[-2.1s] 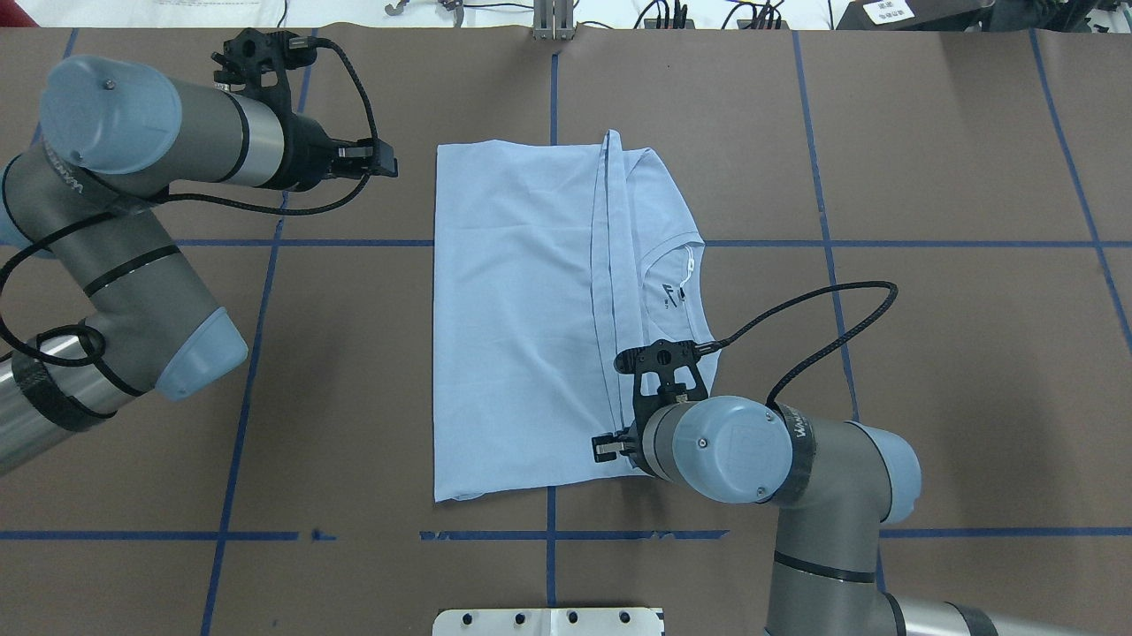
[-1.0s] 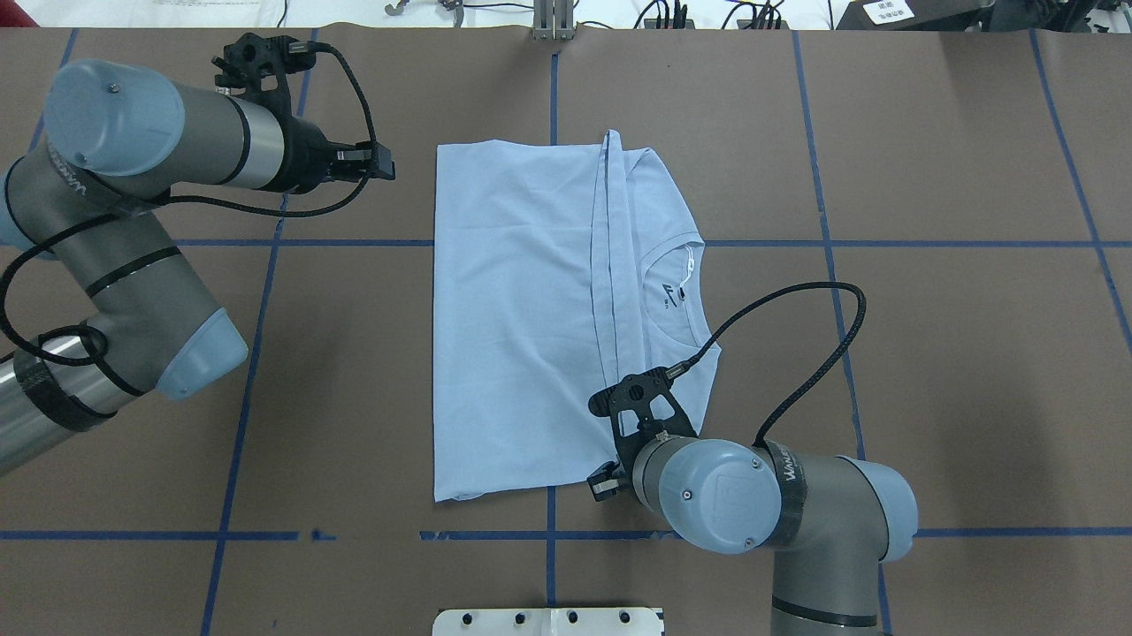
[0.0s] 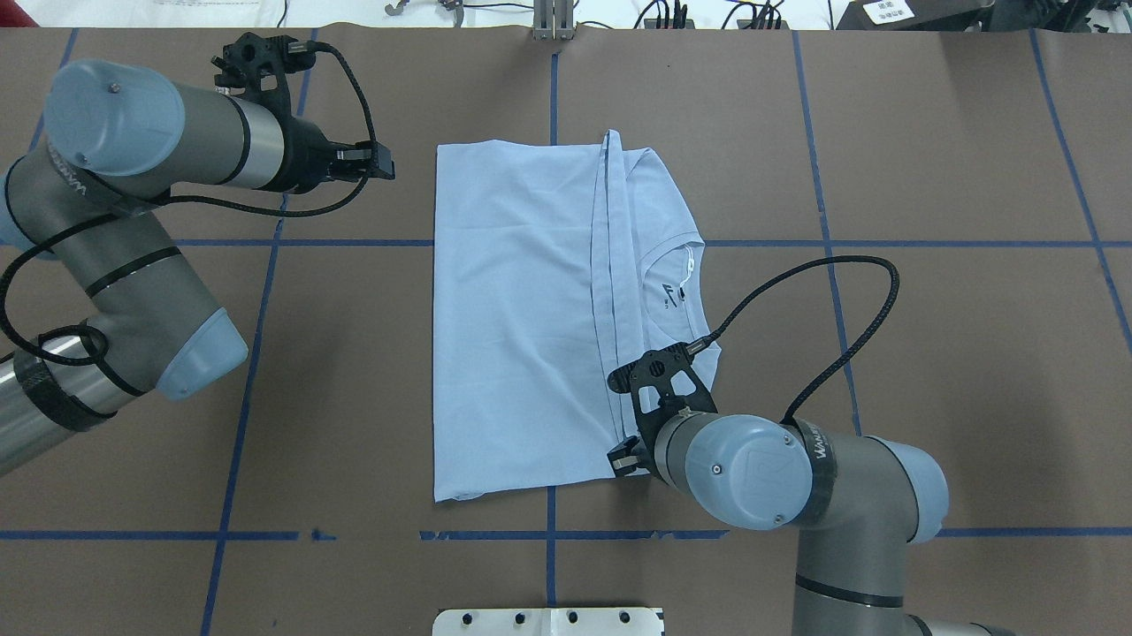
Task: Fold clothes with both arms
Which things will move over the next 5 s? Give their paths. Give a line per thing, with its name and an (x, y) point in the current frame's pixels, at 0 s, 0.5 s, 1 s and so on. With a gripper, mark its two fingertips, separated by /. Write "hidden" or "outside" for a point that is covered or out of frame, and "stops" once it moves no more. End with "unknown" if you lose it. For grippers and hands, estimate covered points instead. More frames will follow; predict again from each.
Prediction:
light blue t-shirt: (566, 318) (576, 321) (587, 337) stops
robot's right gripper: (646, 435)/(646, 435) (716, 444)/(716, 444) (730, 478)/(730, 478) (721, 480)/(724, 479) (705, 472)/(743, 475) (698, 466)/(740, 479) (691, 460)/(734, 487) (695, 461)/(735, 488) (696, 464)/(729, 487) (700, 472)/(705, 476) (688, 470)/(690, 472)

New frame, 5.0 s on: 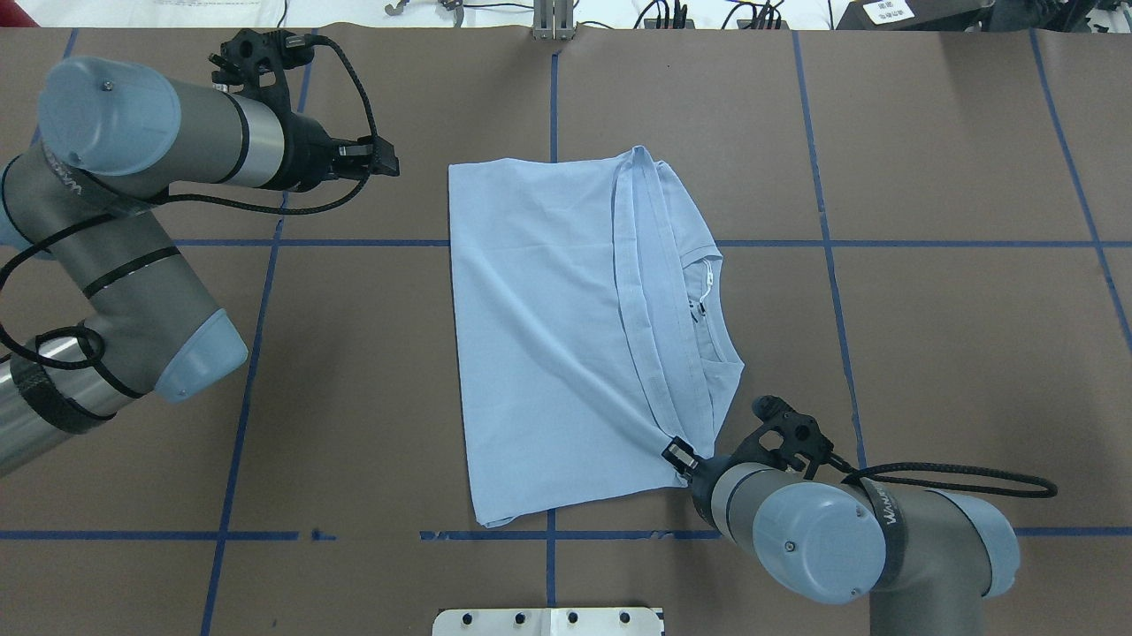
light blue t-shirt: (587, 337) (586, 347) (590, 357) (591, 359) (591, 359) (591, 359) (594, 366) (595, 346) (590, 314) (585, 291) (580, 272)
robot's left gripper: (363, 171)/(397, 167) (398, 235)/(431, 224) (415, 396)/(452, 375) (440, 502)/(481, 481) (453, 535)/(491, 517) (472, 534)/(479, 531) (482, 533)/(483, 533) (476, 431)/(477, 431) (456, 260)/(457, 260) (460, 213)/(461, 213) (431, 151)/(433, 150)
robot's right gripper: (688, 470)/(690, 471) (688, 486)/(690, 488) (695, 506)/(697, 508) (695, 508)/(697, 510) (694, 507)/(696, 509) (695, 507)/(697, 509) (702, 507)/(704, 509) (721, 445)/(722, 447) (697, 286)/(698, 288) (678, 221)/(680, 223) (676, 173)/(687, 178)

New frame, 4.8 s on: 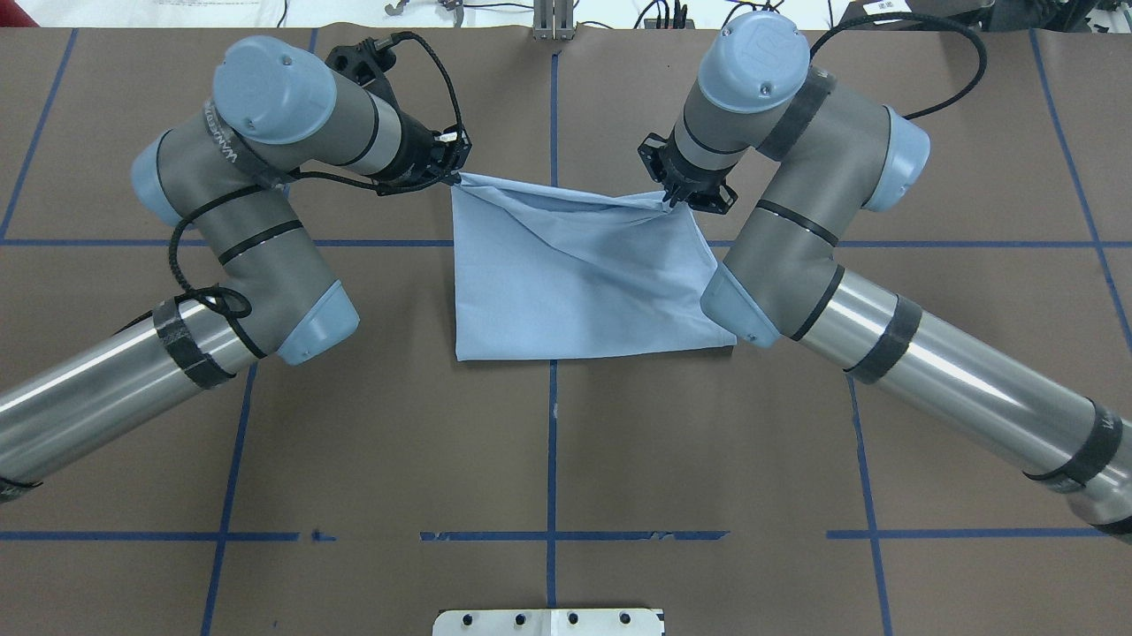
light blue t-shirt: (582, 276) (576, 264) (569, 253) stops
robot's left gripper: (451, 175)/(452, 175) (380, 129)/(414, 119) (233, 111)/(293, 110) outside outside outside outside outside outside outside outside
robot's right gripper: (671, 197)/(674, 199) (717, 128)/(758, 140) (834, 94)/(894, 113) (1019, 90)/(1080, 101) outside outside outside outside outside outside outside

